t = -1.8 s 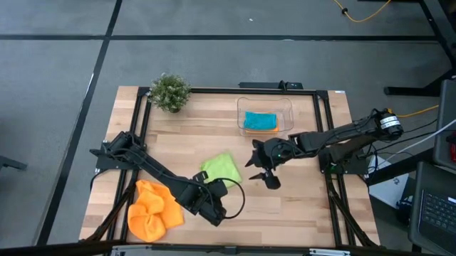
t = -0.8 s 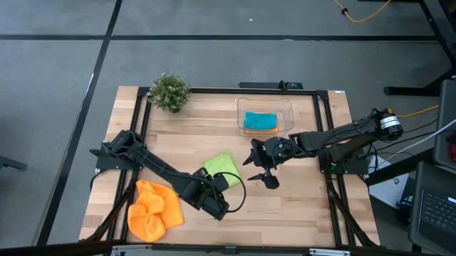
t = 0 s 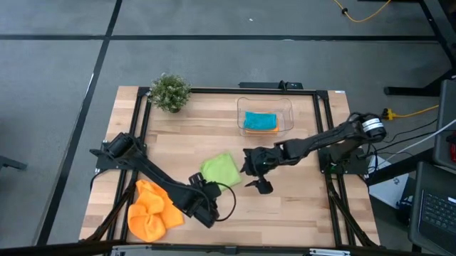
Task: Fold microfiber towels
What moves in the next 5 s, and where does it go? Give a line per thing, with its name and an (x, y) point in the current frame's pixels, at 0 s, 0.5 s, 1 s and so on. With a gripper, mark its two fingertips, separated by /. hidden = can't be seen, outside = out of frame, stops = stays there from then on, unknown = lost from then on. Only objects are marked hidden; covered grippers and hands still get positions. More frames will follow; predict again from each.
green microfiber towel: (221, 171) (221, 171) (221, 172) (220, 172) (220, 172) (228, 182) (235, 194) (239, 201) (241, 205) (240, 203) (239, 201)
robot's left gripper: (211, 188)/(216, 198) (214, 180)/(218, 191) (216, 186)/(219, 197) (214, 185)/(217, 196) (215, 188)/(216, 192) (221, 204)/(221, 204) (228, 214)/(228, 214) (228, 219)/(228, 219) (230, 226)/(230, 226) (230, 218)/(230, 218) (227, 209)/(227, 209)
robot's right gripper: (246, 187)/(241, 173) (240, 189)/(235, 176) (240, 189)/(235, 176) (239, 188)/(236, 175) (238, 182)/(237, 177) (243, 189)/(243, 188) (250, 201)/(251, 201) (254, 207)/(254, 207) (253, 211)/(253, 211) (253, 203)/(253, 203) (249, 194)/(249, 194)

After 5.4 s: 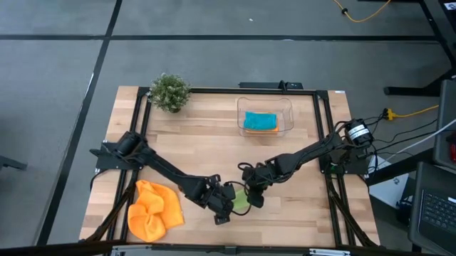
robot's left gripper: (227, 200)/(227, 200) (227, 195)/(227, 195) (226, 193)/(227, 197) (224, 186)/(225, 193) (234, 191)/(236, 197) (233, 192)/(235, 198) (221, 176)/(225, 182) (229, 180)/(232, 185) (229, 177)/(233, 181) (229, 179)/(233, 183) (228, 183)/(232, 188)
robot's right gripper: (249, 192)/(249, 191) (248, 188)/(248, 187) (248, 189)/(249, 185) (249, 189)/(251, 183) (249, 184)/(251, 178) (253, 179)/(255, 172) (254, 200)/(252, 191) (247, 213)/(245, 204) (245, 225)/(240, 210) (239, 219)/(235, 205) (239, 211)/(239, 198)

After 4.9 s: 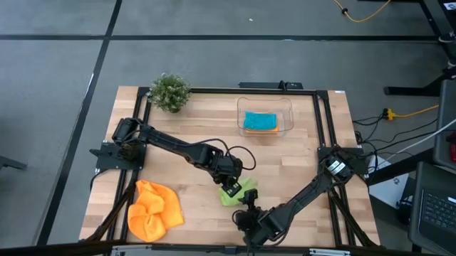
robot's left gripper: (228, 184)/(232, 188) (229, 177)/(233, 181) (225, 174)/(229, 178) (223, 177)/(227, 181) (223, 176)/(227, 180) (222, 178)/(225, 182) (222, 177)/(224, 182) (224, 174)/(225, 180) (227, 175)/(227, 181) (226, 177)/(226, 183) (229, 180)/(229, 186)
robot's right gripper: (239, 212)/(238, 199) (240, 206)/(239, 194) (240, 201)/(240, 189) (238, 197)/(238, 185) (238, 199)/(239, 187) (238, 199)/(240, 187) (238, 200)/(241, 188) (238, 199)/(241, 188) (237, 201)/(239, 188) (236, 198)/(239, 186) (234, 195)/(237, 182)

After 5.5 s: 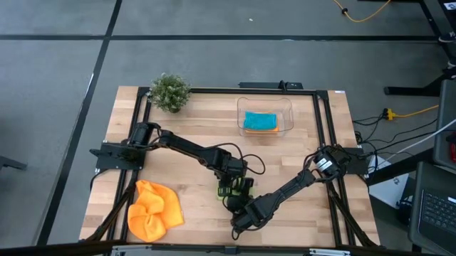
green microfiber towel: (235, 190) (238, 189) (245, 175) (252, 150) (262, 130) (269, 114) (266, 111) (263, 107) (259, 107) stops
robot's left gripper: (229, 180)/(229, 186) (227, 178)/(227, 184) (212, 161)/(213, 167) (211, 143)/(212, 149) (211, 140)/(213, 146) (212, 133)/(214, 139) (212, 130)/(214, 135) stops
robot's right gripper: (235, 194)/(237, 185) (237, 192)/(238, 191) (247, 180)/(247, 179) (262, 140)/(262, 139) (273, 123)/(273, 123) (268, 116)/(268, 116) (262, 110)/(262, 110) (261, 102)/(261, 102) (256, 105)/(256, 105) (256, 110)/(256, 109) (258, 119)/(258, 111)

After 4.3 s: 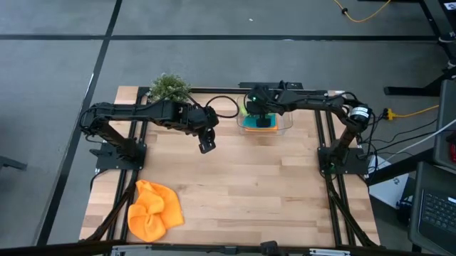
green microfiber towel: (257, 108) (259, 110) (259, 110) (260, 109) (260, 113) (261, 115) (261, 116) (262, 116) (263, 117) (264, 118) (266, 121)
robot's right gripper: (256, 107)/(256, 106) (258, 115)/(258, 109) (260, 127)/(258, 118) (253, 102)/(255, 93) (262, 114)/(263, 107) (258, 125)/(258, 118) (258, 133)/(258, 126) (259, 133)/(260, 127) (260, 128)/(262, 122) (268, 115)/(270, 108) (274, 128)/(276, 122)

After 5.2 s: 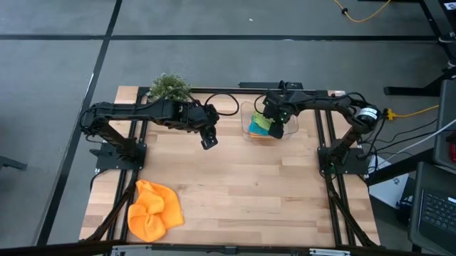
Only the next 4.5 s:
robot's right gripper: (274, 129)/(277, 122) (264, 123)/(266, 117) (255, 124)/(257, 117) (256, 124)/(257, 119) (258, 122)/(259, 122) (255, 128)/(255, 127) (257, 130)/(258, 129) (256, 135)/(258, 129) (257, 130)/(259, 122) (260, 129)/(265, 124)

